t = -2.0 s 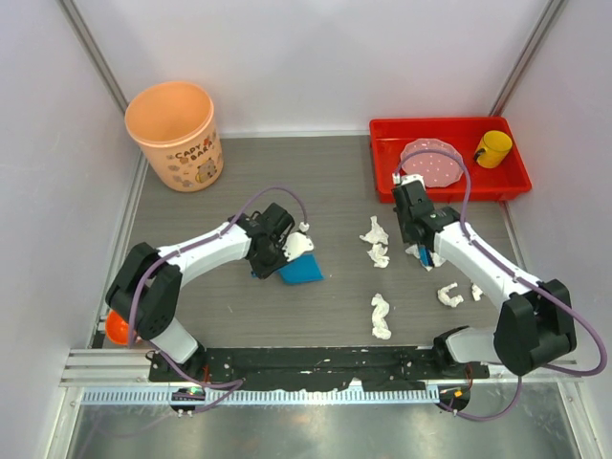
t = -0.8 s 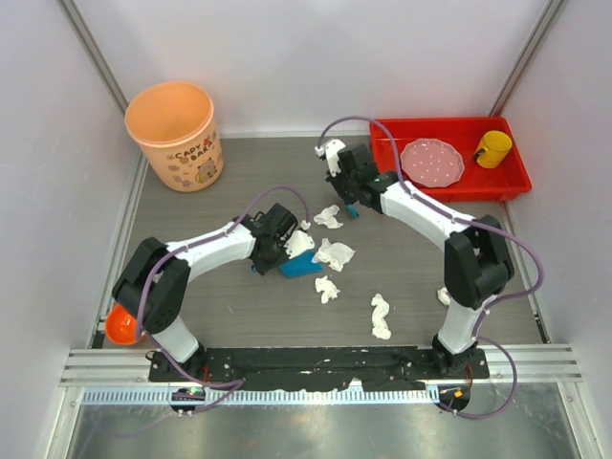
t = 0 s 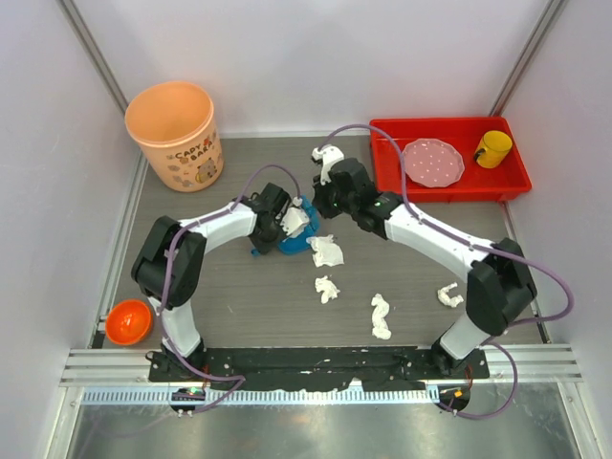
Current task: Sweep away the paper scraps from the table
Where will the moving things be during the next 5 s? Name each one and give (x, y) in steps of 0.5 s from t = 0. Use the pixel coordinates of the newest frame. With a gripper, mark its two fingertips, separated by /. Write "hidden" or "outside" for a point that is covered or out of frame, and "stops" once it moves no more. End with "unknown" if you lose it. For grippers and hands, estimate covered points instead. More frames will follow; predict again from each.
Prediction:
blue dustpan: (292, 239) (280, 260) (286, 274) (287, 264) (285, 222) (231, 140) (161, 100) (129, 86) (136, 79) (136, 76) (121, 64)
blue hand brush: (313, 212) (364, 230) (339, 261) (317, 252) (326, 221) (334, 208) (332, 217) (329, 222) (327, 224) (327, 225) (301, 276)
crumpled white paper scrap: (297, 223) (285, 245) (292, 260) (289, 253) (285, 214) (231, 135) (156, 101) (122, 95) hidden hidden hidden
small white paper scrap: (327, 288) (327, 288) (326, 292) (320, 297) stops
wide white paper scrap: (326, 251) (322, 262) (321, 269) (299, 261) (291, 218) (240, 139) (156, 108) (117, 100) hidden hidden hidden
robot's left gripper: (264, 249)/(266, 252) (253, 266)/(254, 269) (257, 277)/(258, 280) (261, 274)/(262, 277) (257, 246)/(259, 248) (219, 170)/(223, 172) (150, 144)/(154, 145) (121, 125)/(124, 127) (117, 104)/(118, 107) (113, 98)/(114, 100) (109, 102)/(112, 105)
robot's right gripper: (315, 204)/(317, 203) (367, 218)/(368, 218) (342, 250)/(344, 250) (315, 240)/(317, 240) (336, 210)/(338, 210) (348, 202)/(350, 202) (345, 211)/(346, 211) (341, 217)/(343, 216) (340, 218)/(341, 218) (341, 220)/(342, 219) (315, 249)/(316, 248)

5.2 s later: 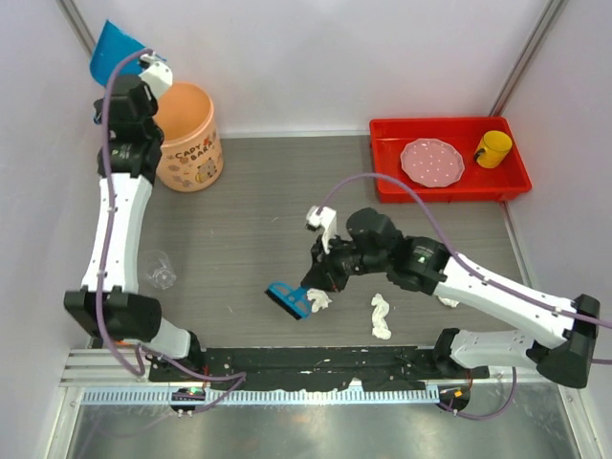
blue dustpan: (115, 59) (189, 146) (211, 197) (216, 203) (249, 245) (278, 246) (302, 238) (316, 237) (315, 227) (294, 183) (221, 98)
blue hand brush: (290, 298) (332, 312) (371, 328) (387, 318) hidden (375, 250) (383, 251) (364, 231) (345, 220) (364, 193) (365, 195)
small white paper scrap: (318, 298) (327, 282) (349, 243) (351, 240) (348, 237) (346, 232) (345, 232) (344, 230) (327, 224) (300, 174) (230, 86)
long twisted white paper scrap: (381, 317) (381, 317) (381, 317) hidden hidden (373, 255) (365, 250) (341, 243) (324, 233) (297, 182) (230, 97)
robot's left gripper: (103, 105)/(108, 107) (171, 196)/(175, 198) (187, 227)/(190, 229) (190, 230)/(194, 232) (217, 261)/(219, 264) (255, 246)/(256, 249) (271, 223)/(271, 227) (291, 230)/(291, 233) (289, 234)/(290, 236) (270, 211)/(273, 213) (210, 132)/(214, 133)
robot's right gripper: (304, 280)/(305, 279) (342, 264)/(343, 262) (369, 311)/(369, 309) (384, 311)/(383, 309) (369, 259)/(369, 257) (404, 238)/(406, 238) (394, 241)/(396, 241) (364, 215)/(366, 215) (343, 209)/(345, 209) (367, 185)/(369, 185) (369, 189)/(371, 189)

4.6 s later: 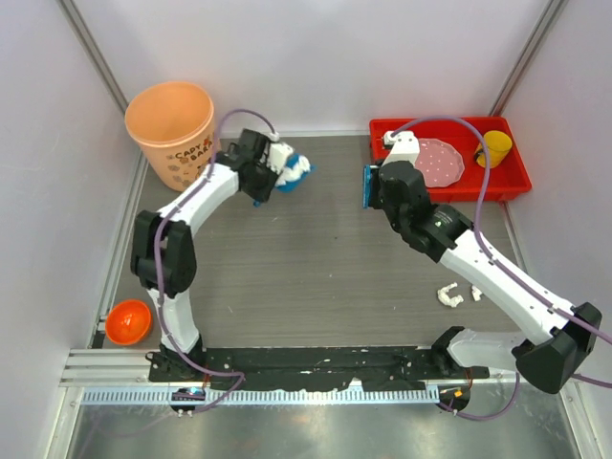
blue dustpan: (289, 174) (207, 83) (157, 86) (160, 88) (162, 89) (162, 91) (196, 136) (193, 135) (200, 147) (213, 164) (212, 164)
blue hand brush: (369, 187) (364, 196) (363, 207) (363, 210) (378, 212) (464, 213) (456, 269) (431, 236) hidden hidden hidden
small white paper scrap: (295, 163) (217, 71) (153, 97) hidden hidden hidden hidden hidden hidden hidden hidden
long twisted white paper scrap: (293, 171) (218, 83) (152, 100) hidden hidden hidden hidden hidden hidden hidden hidden
curved white paper scrap: (449, 296) (449, 296) (449, 296) (449, 296) (449, 296) (449, 296) (447, 295) (438, 296) (436, 296) (435, 298) (427, 305)
balled white paper scrap: (479, 289) (479, 289) (479, 289) (479, 289) (479, 289) (479, 289) (479, 289) (481, 287) (481, 287) (474, 287) (435, 290)
robot's left gripper: (264, 196)/(267, 198) (195, 124)/(199, 125) (144, 124)/(148, 126) (136, 107)/(137, 110) (136, 107)/(136, 110) (138, 122)/(141, 125) (166, 171)/(170, 173) (163, 168)/(167, 170) (169, 171)/(172, 173) (188, 195)/(192, 197) (189, 196)/(192, 198)
robot's right gripper: (373, 182)/(375, 182) (368, 191)/(370, 191) (368, 201)/(370, 201) (366, 206)/(368, 206) (372, 207)/(374, 206) (476, 218)/(478, 217) (448, 250)/(449, 249) (376, 224)/(378, 223) (505, 228)/(507, 229) (487, 281)/(489, 281) (418, 277)/(419, 276)

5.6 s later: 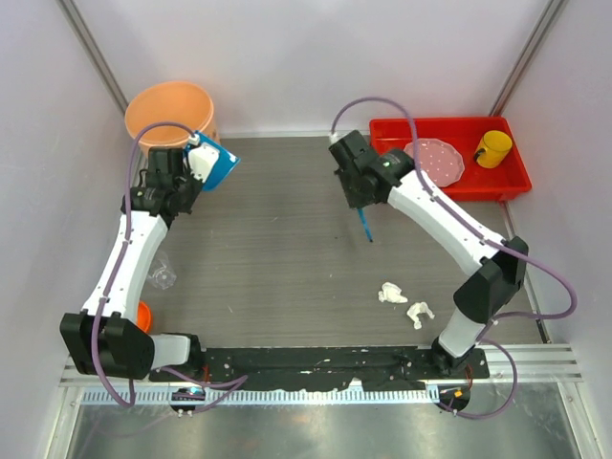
blue dustpan: (210, 164) (212, 165) (213, 168) (214, 166) (234, 212) (253, 259) (263, 266) (270, 259) (258, 203) (195, 102) (156, 95)
blue hand brush: (364, 221) (428, 268) (434, 298) (388, 290) (377, 278) (365, 265) (335, 254) (295, 244) (325, 204) (338, 207) (341, 214)
curved white paper scrap: (419, 314) (419, 314) (413, 311) (376, 294) (353, 279) (330, 265) (305, 261) (274, 260) (258, 208) (202, 113) hidden
balled white paper scrap: (392, 294) (392, 294) (389, 292) (363, 280) (338, 267) (313, 255) (292, 256) (268, 263) (254, 212) (200, 117) hidden
robot's left gripper: (183, 195)/(186, 197) (184, 196)/(188, 198) (185, 198)/(189, 200) (186, 194)/(189, 196) (220, 240)/(223, 243) (227, 276)/(228, 279) (233, 269)/(234, 273) (238, 269)/(239, 272) (234, 238)/(237, 240) (189, 135)/(193, 137) (140, 135)/(144, 136)
robot's right gripper: (359, 203)/(361, 202) (440, 243)/(443, 243) (444, 279)/(446, 280) (392, 267)/(394, 267) (342, 224)/(344, 224) (367, 241)/(369, 241) (334, 231)/(336, 231) (294, 232)/(296, 231) (327, 201)/(329, 201) (342, 202)/(344, 202) (346, 209)/(348, 209)

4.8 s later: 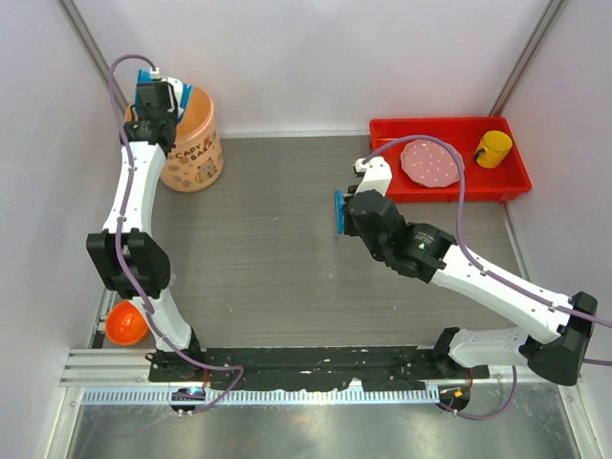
blue dustpan: (163, 98) (144, 92) (142, 81) (154, 87) (198, 113) (249, 201) (280, 258) (276, 253) stops
blue hand brush: (341, 212) (340, 217) (339, 219) (339, 221) (346, 221) (353, 218) (348, 222) (321, 238) (307, 254) (304, 263) (303, 266)
robot's left gripper: (153, 138)/(157, 139) (124, 124)/(127, 126) (119, 105)/(120, 107) (124, 109)/(126, 111) (184, 149)/(188, 151) (246, 262)/(248, 265) (248, 268)/(249, 271) (236, 221)/(259, 246) (186, 227)/(218, 236) (184, 227)/(217, 235) (189, 226)/(221, 233)
robot's right gripper: (346, 207)/(348, 207) (345, 212)/(347, 212) (344, 214)/(346, 214) (345, 216)/(347, 216) (352, 217)/(354, 217) (362, 214)/(364, 214) (364, 216)/(366, 216) (331, 230)/(333, 228) (298, 265)/(298, 263) (285, 297)/(288, 270) (293, 247)/(314, 220)

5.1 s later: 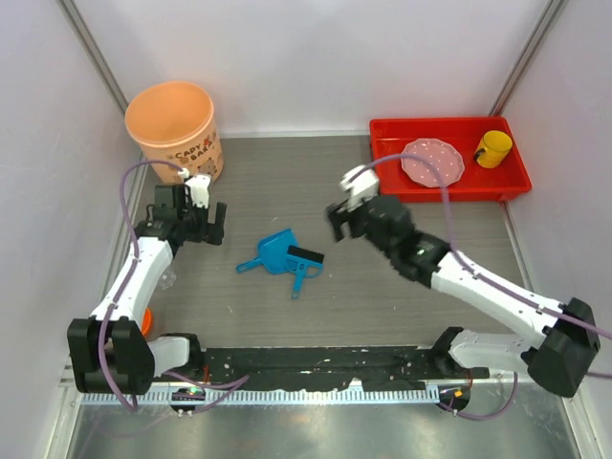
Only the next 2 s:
robot's left gripper: (190, 227)/(222, 233) (190, 231)/(221, 228) (191, 221)/(222, 219) (195, 227)/(226, 227) unknown
robot's right gripper: (327, 218)/(353, 201) (424, 226)/(451, 237) (434, 226)/(461, 238) (429, 233)/(456, 241) unknown

